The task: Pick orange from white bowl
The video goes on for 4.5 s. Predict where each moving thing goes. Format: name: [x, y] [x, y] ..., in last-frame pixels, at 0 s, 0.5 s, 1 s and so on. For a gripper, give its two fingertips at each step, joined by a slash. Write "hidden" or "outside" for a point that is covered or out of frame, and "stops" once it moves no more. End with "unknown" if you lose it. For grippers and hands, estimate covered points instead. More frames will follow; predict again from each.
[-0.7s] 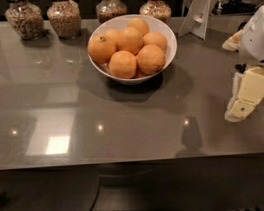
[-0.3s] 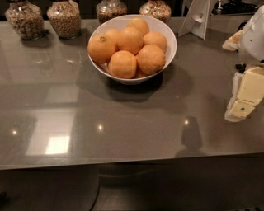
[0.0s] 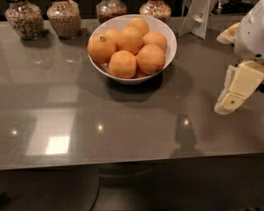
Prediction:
robot gripper: [217, 110]/[218, 39] [183, 86]/[196, 21] [164, 74]/[183, 19] [152, 69]/[175, 24] [141, 65]/[167, 30] [140, 67]/[164, 36] [140, 69]/[162, 42] [139, 70]/[159, 47] [138, 71]/[158, 49] [138, 68]/[158, 48]

